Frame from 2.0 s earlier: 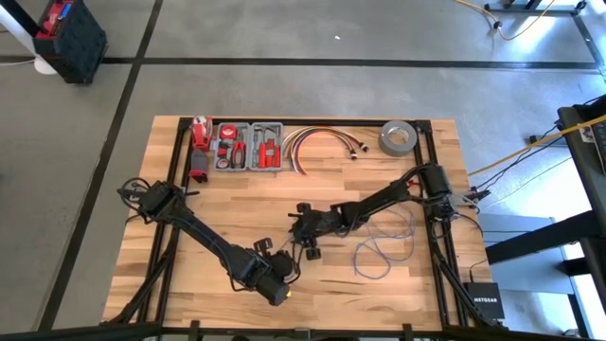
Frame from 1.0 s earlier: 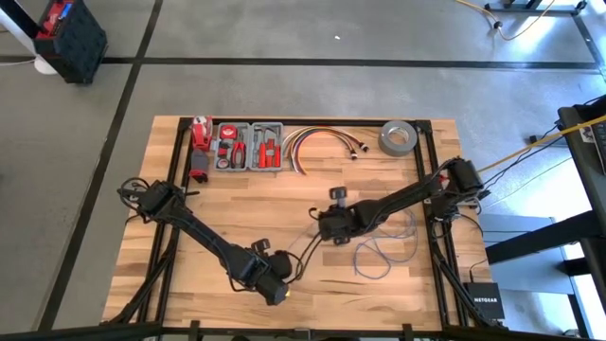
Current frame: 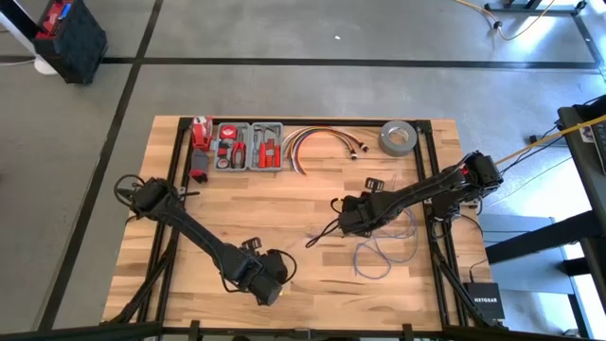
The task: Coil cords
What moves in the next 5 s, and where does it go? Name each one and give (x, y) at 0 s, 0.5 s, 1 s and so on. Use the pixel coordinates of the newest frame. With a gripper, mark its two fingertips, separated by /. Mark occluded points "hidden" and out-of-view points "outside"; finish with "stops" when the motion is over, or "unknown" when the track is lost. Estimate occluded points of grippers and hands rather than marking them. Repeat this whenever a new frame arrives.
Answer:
black round spool: (275, 264) (282, 265) (290, 265) (281, 262) (278, 263) (282, 266) (285, 268) (283, 272) stops
robot's left gripper: (269, 269)/(270, 272) (285, 268)/(286, 271) (295, 267)/(295, 269) (282, 259)/(283, 262) (278, 264)/(279, 267) (282, 267)/(283, 270) (288, 271)/(288, 274) (287, 279)/(288, 282) (281, 274)/(282, 277) stops
robot's right gripper: (362, 206)/(364, 200) (333, 218)/(335, 207) (330, 217)/(331, 207) (312, 241)/(312, 230) (287, 243)/(286, 233) (288, 239)/(287, 238) stops

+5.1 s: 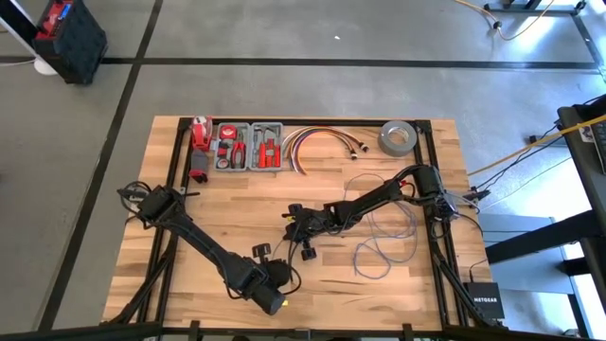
black round spool: (278, 271) (277, 272) (274, 271) (273, 271) (273, 271) (273, 271) (273, 272) (274, 273) (287, 270) (335, 269) (354, 269)
robot's left gripper: (280, 272)/(280, 275) (277, 276)/(278, 279) (270, 278)/(271, 281) (269, 279)/(270, 281) (270, 279)/(270, 282) (270, 279)/(271, 282) (270, 280)/(271, 282) (272, 282)/(272, 285) (271, 282)/(271, 284) (266, 283)/(267, 286) (272, 277)/(272, 279)
robot's right gripper: (287, 237)/(287, 237) (292, 233)/(292, 233) (337, 224)/(337, 224) (354, 223)/(354, 221) (310, 247)/(308, 235) (282, 245)/(280, 233) (282, 244)/(281, 242) (301, 232)/(301, 232) (328, 223)/(328, 223) (347, 212)/(347, 212) (350, 208)/(349, 205)

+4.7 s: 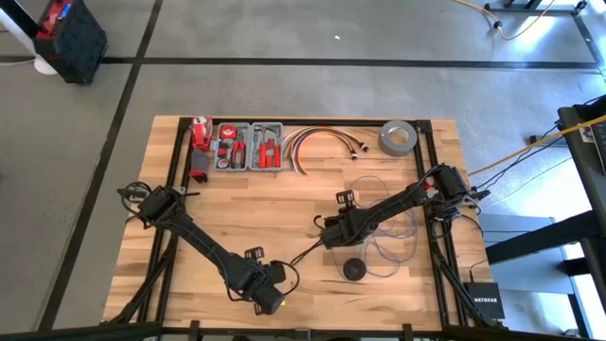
black round spool: (354, 269) (354, 269) (341, 269) (328, 270) (320, 268) (315, 266) (317, 261) (322, 253) stops
robot's left gripper: (268, 281)/(269, 283) (272, 276)/(273, 279) (281, 281)/(282, 284) (285, 278)/(285, 281) (293, 280)/(294, 283) (305, 282)/(305, 284) (309, 262)/(310, 265) (300, 265)/(301, 268) (315, 264)/(315, 268) (315, 260)/(313, 268) (314, 260)/(313, 263)
robot's right gripper: (346, 211)/(346, 211) (357, 219)/(357, 211) (374, 257)/(372, 246) (341, 269)/(340, 257) (327, 269)/(325, 257) (328, 268)/(326, 256) (321, 277)/(320, 265) (328, 285)/(325, 273) (331, 270)/(329, 258) stops

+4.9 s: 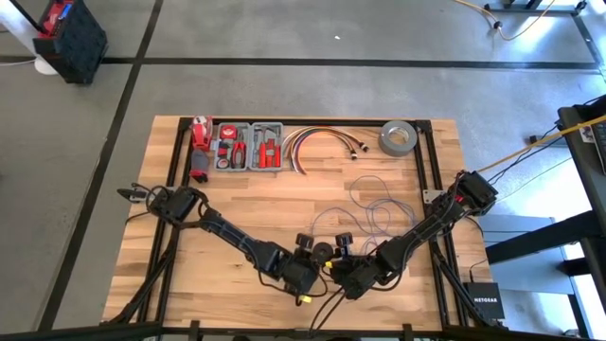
black round spool: (322, 253) (320, 253) (316, 255) (313, 255) (317, 252) (327, 246) (333, 241) (333, 240) (329, 242) stops
thin gray cord: (367, 224) (367, 224) (367, 227) (367, 230) (366, 231) (363, 234) (361, 235) (358, 235) stops
robot's left gripper: (315, 257)/(314, 262) (311, 265)/(311, 266) (308, 271)/(308, 271) (308, 272)/(308, 272) (305, 274)/(305, 274) (286, 281)/(286, 281) (265, 281)/(265, 281) (266, 277)/(266, 279) (275, 275)/(275, 284) (284, 254)/(284, 263) (283, 232)/(284, 236)
robot's right gripper: (330, 269)/(328, 257) (328, 269)/(326, 257) (316, 256)/(315, 244) (312, 254)/(311, 242) (317, 249)/(315, 238) (328, 240)/(328, 229) (337, 236)/(337, 226) (338, 236)/(338, 225) (341, 237)/(340, 225) (356, 228)/(357, 215) (365, 216)/(365, 204)

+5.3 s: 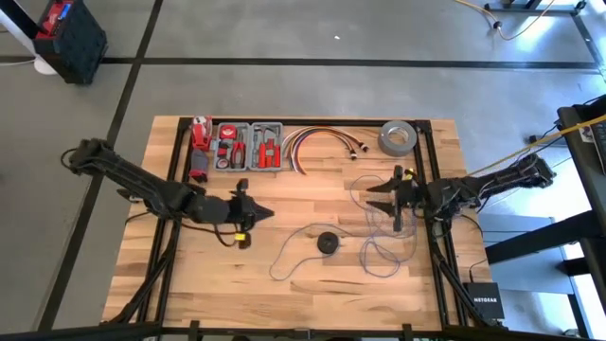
robot's left gripper: (276, 215)/(276, 216) (253, 201)/(253, 201) (250, 198)/(250, 199) (243, 199)/(243, 200) (232, 193)/(232, 193) stops
robot's right gripper: (366, 203)/(367, 192) (377, 188)/(377, 187) (377, 186)/(377, 183) (376, 187)/(377, 184) (376, 197)/(376, 194) stops

